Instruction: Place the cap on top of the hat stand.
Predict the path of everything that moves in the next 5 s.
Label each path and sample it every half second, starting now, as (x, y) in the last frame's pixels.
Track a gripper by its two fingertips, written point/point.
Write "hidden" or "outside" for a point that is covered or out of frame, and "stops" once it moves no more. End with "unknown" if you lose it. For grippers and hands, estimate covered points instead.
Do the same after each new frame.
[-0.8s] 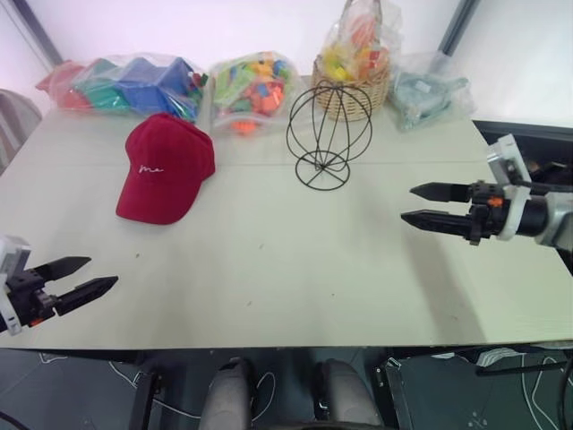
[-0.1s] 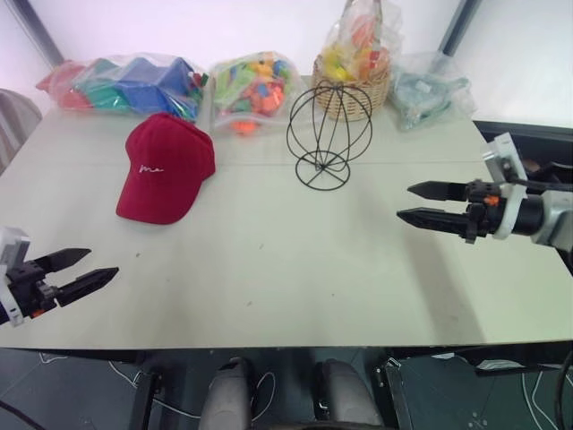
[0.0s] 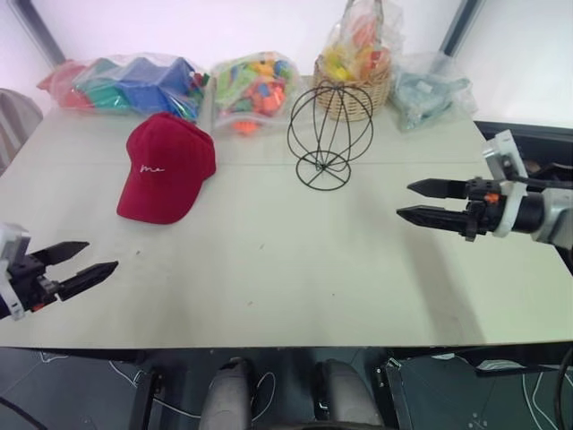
red baseball cap: (166, 168) (166, 168) (166, 168) (176, 166) (187, 163) (187, 163) (187, 163) (209, 110) (231, 57) (281, 40) (341, 79)
left gripper: (90, 243)/(118, 262) (99, 222)/(121, 250) (108, 202)/(124, 238) (135, 195)/(143, 226) (160, 186)/(164, 213) (189, 184)/(191, 214) (185, 185)/(186, 209) (205, 142)/(204, 160) (224, 99)/(223, 112) (272, 87)/(270, 97) (335, 124)/(332, 132)
right gripper: (406, 186)/(396, 211) (396, 188)/(387, 212) (385, 189)/(378, 213) (384, 200)/(377, 225) (385, 204)/(378, 228) (385, 202)/(377, 226) (385, 203)/(376, 226) (400, 190)/(389, 211) (415, 177)/(402, 196) (445, 166)/(430, 184) (476, 162)/(459, 179)

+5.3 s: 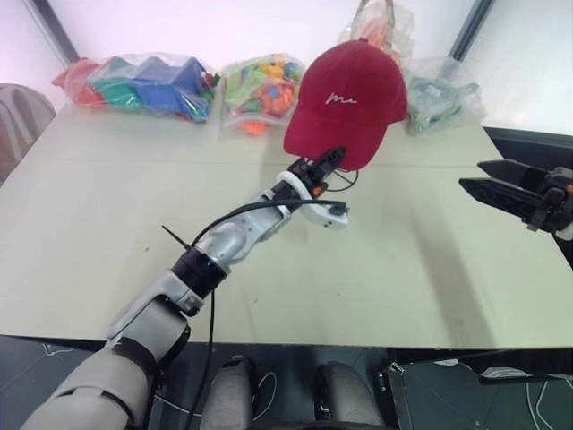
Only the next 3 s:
red baseball cap: (346, 105) (346, 124) (340, 133) (341, 136) (338, 140) stops
left gripper: (346, 148)/(343, 155) (349, 170)/(346, 176) (347, 178)/(345, 185) (348, 179)/(346, 185) (351, 187)/(342, 201) (351, 186)/(333, 211) (301, 172)/(308, 201)
right gripper: (476, 164)/(458, 180) (471, 165)/(453, 180) (470, 165)/(452, 180) (467, 168)/(449, 182) (466, 167)/(447, 181) (464, 167)/(446, 181) (466, 181)/(447, 197)

